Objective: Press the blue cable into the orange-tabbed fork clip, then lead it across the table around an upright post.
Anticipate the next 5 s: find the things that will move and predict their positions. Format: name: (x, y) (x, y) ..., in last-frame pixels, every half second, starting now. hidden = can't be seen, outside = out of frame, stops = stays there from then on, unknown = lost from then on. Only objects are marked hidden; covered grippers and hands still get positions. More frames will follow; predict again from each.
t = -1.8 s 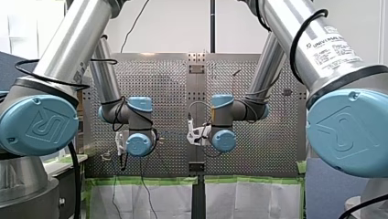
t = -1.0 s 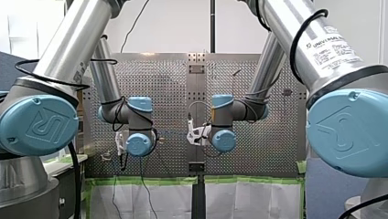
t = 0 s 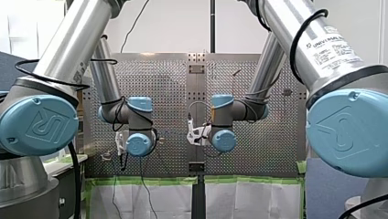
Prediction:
blue cable: (142, 166) (142, 166) (142, 166) (142, 166) (142, 166) (142, 167) (141, 169) (139, 172) (136, 173) (137, 172) (139, 169)
robot's left gripper: (152, 134) (152, 134) (152, 134) (152, 134) (152, 134) (152, 134) (150, 141) (149, 143) (149, 143) (149, 141) (150, 131)
robot's right gripper: (208, 129) (208, 129) (208, 129) (208, 129) (208, 129) (208, 129) (208, 129) (208, 129) (200, 147) (202, 164) (202, 151)

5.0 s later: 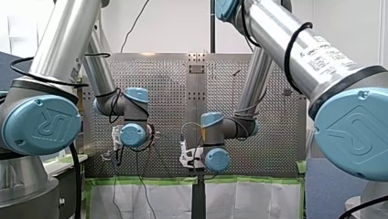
blue cable: (139, 169) (142, 160) (136, 159) (132, 163) (131, 168) (130, 172) (130, 176) stops
robot's left gripper: (150, 131) (150, 118) (146, 125) (142, 133) (137, 136) (137, 146) (138, 157) (139, 154) (136, 152) stops
robot's right gripper: (202, 151) (207, 133) (215, 117) (210, 126) (208, 139) (206, 144) (206, 150) (205, 152) (206, 152) (206, 154) (210, 157)

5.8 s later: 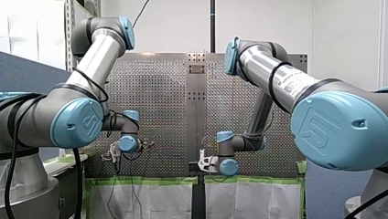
blue cable: (132, 175) (131, 174) (130, 173) (132, 174) (135, 176) (139, 177) (139, 175) stops
robot's left gripper: (139, 146) (139, 144) (137, 144) (137, 149) (140, 156) (139, 161) (143, 158) (147, 143) (143, 139) (142, 150) (145, 148)
robot's right gripper: (215, 161) (219, 156) stops

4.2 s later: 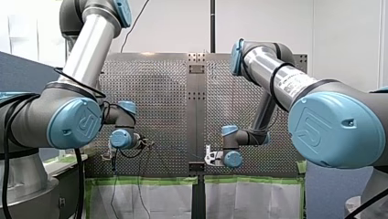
robot's left gripper: (143, 142) (143, 150) (145, 148) (145, 148) (146, 149) (152, 145) (157, 140) (159, 142) (161, 142) (161, 143) (163, 151)

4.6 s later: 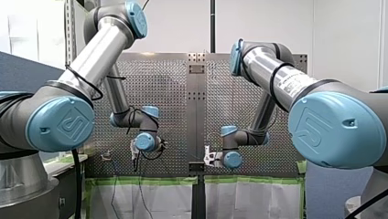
robot's left gripper: (162, 145) (162, 153) (166, 151) (168, 145) (168, 148) (169, 146) (168, 143) (165, 147) (165, 145) (167, 145) (170, 145)

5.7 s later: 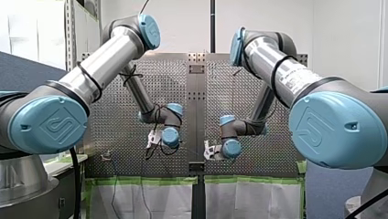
blue cable: (142, 169) (147, 160) (147, 154) (149, 149) (151, 145) (152, 142) (152, 141) (153, 140) (153, 140) (155, 138) (156, 137)
robot's left gripper: (175, 143) (179, 129) (180, 111) (179, 93) (179, 89) (182, 79) (187, 69) (197, 71) (201, 58) (208, 60) (215, 60)
robot's right gripper: (221, 154) (220, 140) (219, 120) (219, 99) (220, 75) (223, 51) (228, 49) (235, 49) (244, 50) (251, 51) (258, 54)

